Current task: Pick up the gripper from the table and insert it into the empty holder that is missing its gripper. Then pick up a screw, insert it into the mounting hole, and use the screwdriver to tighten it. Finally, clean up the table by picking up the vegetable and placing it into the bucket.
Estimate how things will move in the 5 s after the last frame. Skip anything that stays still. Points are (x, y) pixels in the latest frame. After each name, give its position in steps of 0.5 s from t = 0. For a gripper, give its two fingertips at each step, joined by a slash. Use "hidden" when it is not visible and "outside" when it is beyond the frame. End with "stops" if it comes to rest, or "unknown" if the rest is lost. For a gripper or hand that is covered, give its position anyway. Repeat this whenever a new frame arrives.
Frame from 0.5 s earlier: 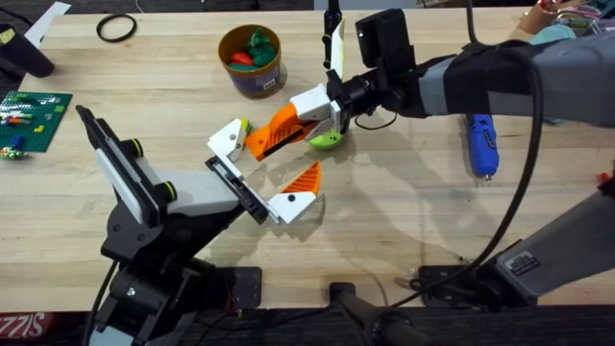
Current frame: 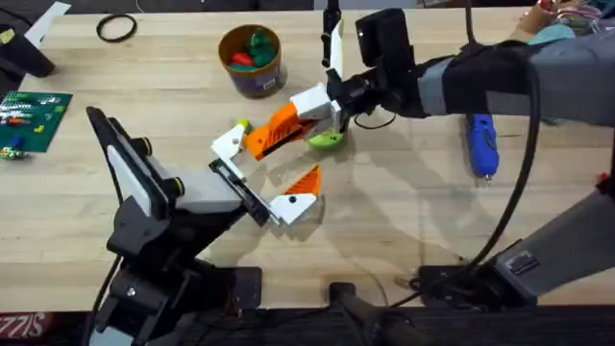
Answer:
orange gripper finger: (268, 141) (266, 142) (263, 142) (261, 144) (260, 152) (258, 150) (257, 149) (260, 150) (262, 150) stops
robot's left gripper: (279, 133)/(318, 167) (279, 132)/(318, 166) (274, 131)/(314, 162) (276, 133)/(315, 164) (288, 140)/(323, 175) (286, 139)/(322, 174) (285, 138)/(321, 173) (285, 138)/(322, 173) (294, 144)/(328, 184) stops
robot's right gripper: (274, 131)/(274, 131) (272, 127)/(272, 127) (264, 132)/(264, 132) (265, 138)/(265, 138) (260, 144)/(260, 144) (257, 141)/(257, 141) (254, 139)/(254, 139) (252, 137)/(256, 142) (261, 119)/(269, 137) (283, 122)/(289, 142) (284, 136)/(285, 139)

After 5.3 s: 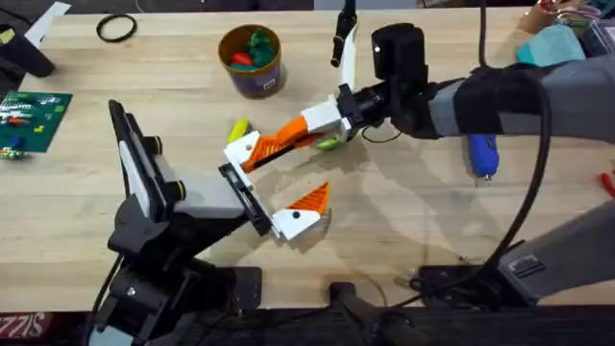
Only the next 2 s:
robot's left gripper: (294, 144)/(328, 184) (292, 142)/(326, 180) (287, 140)/(322, 174) (284, 138)/(320, 171) (287, 140)/(323, 175)
robot's right gripper: (281, 140)/(281, 140) (278, 137)/(278, 137) (270, 134)/(270, 134) (267, 133)/(267, 133) (259, 135)/(268, 142)

